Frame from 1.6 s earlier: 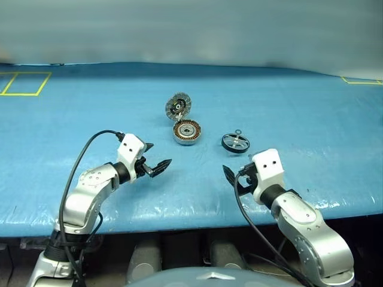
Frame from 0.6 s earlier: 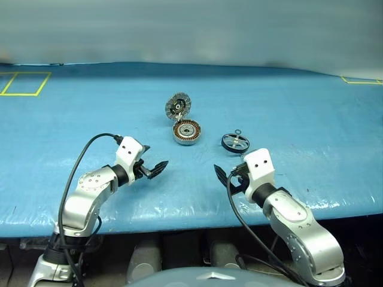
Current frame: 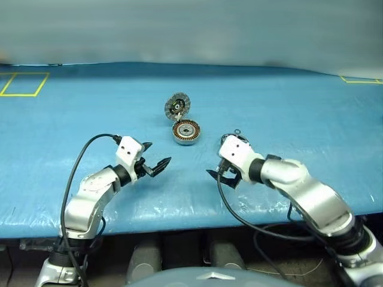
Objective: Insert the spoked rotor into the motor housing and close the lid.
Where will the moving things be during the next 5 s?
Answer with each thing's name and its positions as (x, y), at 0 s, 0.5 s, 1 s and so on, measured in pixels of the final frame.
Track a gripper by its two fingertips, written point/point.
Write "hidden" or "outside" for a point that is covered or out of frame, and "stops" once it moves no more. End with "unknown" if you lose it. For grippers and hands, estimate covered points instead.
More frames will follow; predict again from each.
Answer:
motor housing with copper coils: (187, 132) (187, 132) (187, 132) (186, 133) (182, 138) (174, 156) (168, 162) stops
round metal motor lid: (178, 106) (178, 106) (178, 106) (177, 107) (175, 113) (169, 130) (162, 135) stops
left gripper: (153, 143)/(171, 157) (151, 154)/(169, 169) (149, 163)/(167, 178) (147, 164)/(166, 178) (143, 162)/(163, 176) (126, 160)/(148, 173) (130, 159)/(150, 174) (135, 158)/(154, 175) (143, 161)/(162, 177) (147, 160)/(165, 178) (147, 161)/(165, 178)
right gripper: (206, 170)/(223, 155) (193, 158)/(206, 141) (182, 148)/(192, 130) (181, 147)/(190, 132) (179, 148)/(184, 141) (169, 168)/(174, 160) (160, 175)/(168, 161) (166, 170)/(178, 152) (212, 133)/(232, 123) (234, 122)/(255, 119) (227, 128)/(242, 127)

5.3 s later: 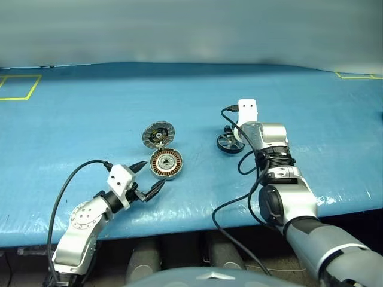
small metal ring: hidden hidden hidden (185, 148) hidden hidden (168, 161) (168, 161) (168, 161) hidden hidden
right gripper: (228, 131)/(240, 130) (233, 133)/(238, 132) (229, 117)/(233, 115) (193, 141)/(197, 135) (169, 158)/(173, 153) (165, 163)/(169, 157) (166, 164)/(170, 158) (166, 160)/(169, 156) (166, 160)/(168, 158) (165, 161)/(167, 159) (164, 162)/(166, 161)

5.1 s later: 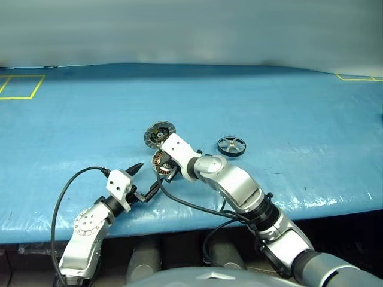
right gripper: (163, 163)/(165, 161) (180, 157)/(187, 153) (202, 150)/(213, 143) (218, 149)/(235, 139) (228, 149)/(246, 140) (224, 148)/(242, 140) (222, 148)/(242, 142) (226, 150)/(245, 144) (230, 150)/(247, 146) (235, 149)/(247, 146) (237, 149)/(246, 147)

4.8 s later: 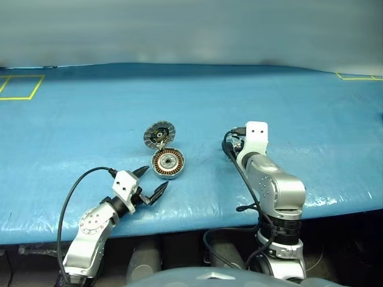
spoked rotor: (237, 144) (235, 145) (233, 147) (232, 147) (233, 145) (209, 139) (172, 150) (169, 157) (170, 158) stops
left gripper: (150, 166)/(168, 181) (150, 166)/(168, 181) (150, 165)/(169, 181) (150, 164)/(169, 180) (151, 164)/(169, 180) (148, 163)/(167, 179) (145, 163)/(165, 178) (145, 164)/(165, 179) (146, 164)/(165, 179) (146, 165)/(165, 180) (128, 154)/(147, 164)
right gripper: (237, 149)/(247, 146) (237, 149)/(245, 147) (238, 149)/(243, 148) (237, 149)/(242, 148) (239, 147)/(243, 146) (213, 143)/(216, 141) (177, 155)/(179, 152) (174, 162)/(177, 159) (175, 165)/(178, 162) (176, 162)/(178, 159) (187, 161)/(189, 159)

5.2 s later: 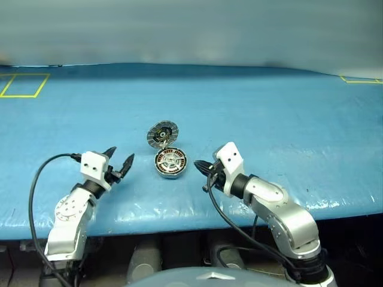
round metal motor lid: (163, 135) (163, 135) (167, 145) (172, 155) (174, 159) (174, 159) (172, 158) (171, 159) stops
left gripper: (116, 146)/(134, 154) (128, 119)/(130, 120) (147, 134)/(149, 135) (166, 148)/(167, 151) (173, 157)/(174, 160) (171, 150)/(172, 152) (148, 158)/(150, 159) (148, 159)/(149, 160) stops
right gripper: (194, 163)/(196, 161) (195, 166)/(197, 164) (195, 170)/(197, 168) (195, 174)/(197, 172) (197, 170)/(199, 169) (184, 158)/(194, 148) (167, 164)/(182, 144) (165, 164)/(180, 145) (163, 164)/(178, 146) (162, 164)/(177, 146) (161, 165)/(175, 148)

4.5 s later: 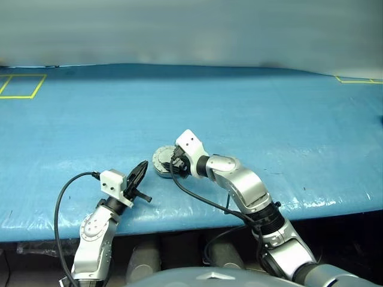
left gripper: (146, 160)/(148, 161) (146, 160)/(148, 161) (145, 160)/(147, 161) (150, 153)/(152, 155) (153, 152)/(155, 154) (157, 151)/(158, 154) (159, 154)/(160, 156) stops
right gripper: (162, 164)/(177, 146) (161, 165)/(175, 148) (161, 166)/(174, 149) (161, 166)/(174, 149) (161, 166)/(174, 149) (162, 166)/(175, 149) (162, 166)/(175, 149) (180, 173)/(197, 157) (189, 167)/(190, 164) (183, 167)/(180, 161) (182, 168)/(178, 161)

